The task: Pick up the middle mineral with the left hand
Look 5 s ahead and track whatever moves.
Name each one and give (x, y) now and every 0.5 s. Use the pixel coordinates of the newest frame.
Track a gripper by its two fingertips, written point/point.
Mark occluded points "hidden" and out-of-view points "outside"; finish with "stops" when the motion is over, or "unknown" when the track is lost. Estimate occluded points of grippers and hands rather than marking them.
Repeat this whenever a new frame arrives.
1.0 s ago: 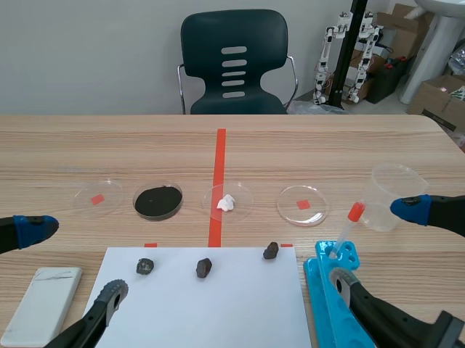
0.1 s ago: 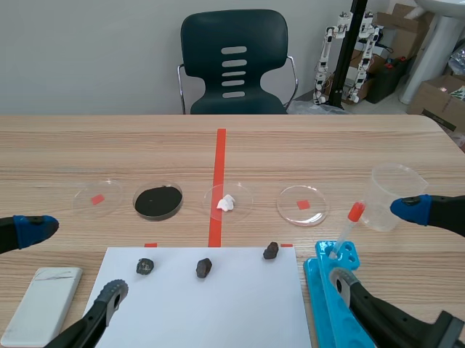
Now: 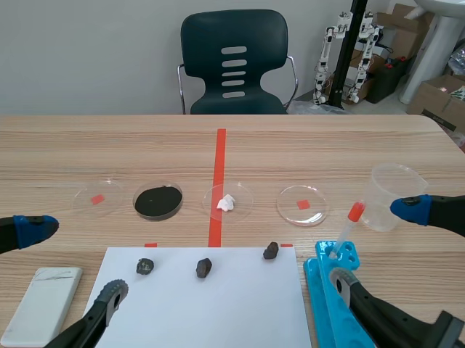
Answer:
dark brown mineral: (204, 268) (204, 268) (204, 268) hidden hidden hidden hidden hidden hidden (129, 206) (88, 239)
left gripper: (57, 225)/(123, 284) (62, 244)/(122, 300) (135, 225)/(193, 258) (155, 223)/(210, 244) (167, 229)/(218, 244) (174, 241)/(218, 254) (182, 253)/(218, 263) (191, 262)/(213, 268) (181, 238)/(196, 243) (142, 209)/(159, 216) (83, 231)/(102, 243)

